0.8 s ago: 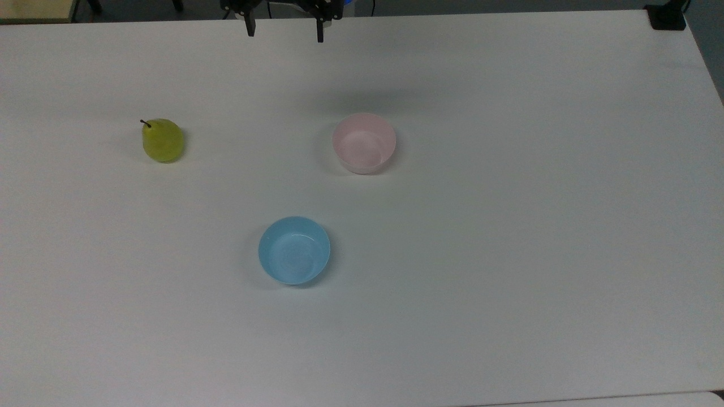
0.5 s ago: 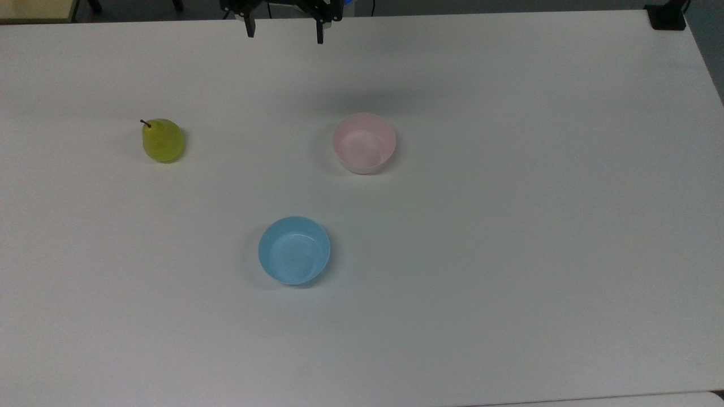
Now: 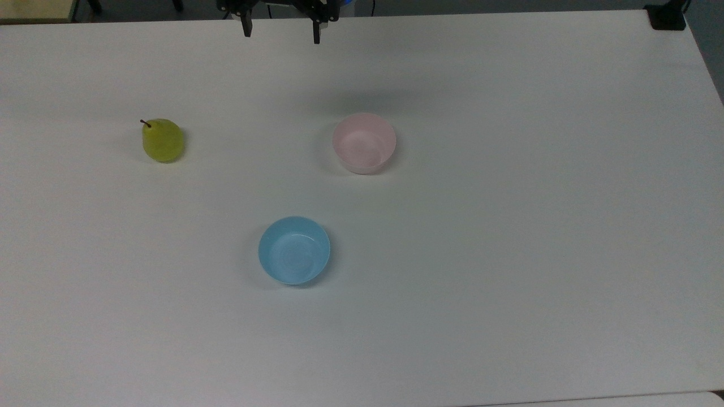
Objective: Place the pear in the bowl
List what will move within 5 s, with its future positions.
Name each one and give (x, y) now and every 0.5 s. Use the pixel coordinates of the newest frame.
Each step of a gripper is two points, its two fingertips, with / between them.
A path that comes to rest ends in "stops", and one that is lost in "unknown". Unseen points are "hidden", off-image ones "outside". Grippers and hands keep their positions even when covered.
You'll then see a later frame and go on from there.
green pear: (163, 140) (163, 140) (163, 140) (163, 140) (163, 140) (162, 140) (160, 139) (185, 129) (254, 122) (338, 122) (354, 138)
gripper: (251, 34)/(313, 41) (181, 28)/(243, 34) (129, 58)/(188, 59) (117, 103)/(169, 102) (130, 134)/(179, 133) (134, 143)/(178, 141) (140, 143)/(175, 141) (153, 127)/(190, 127) (233, 121)/(270, 124) (320, 124)/(356, 127) (344, 143)/(378, 144)

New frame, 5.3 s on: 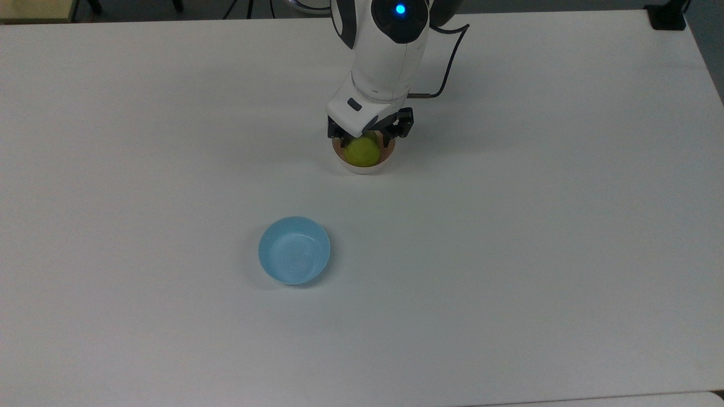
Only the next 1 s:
gripper: (344, 149)/(382, 150) (337, 136)/(386, 138) (276, 79)/(334, 85)

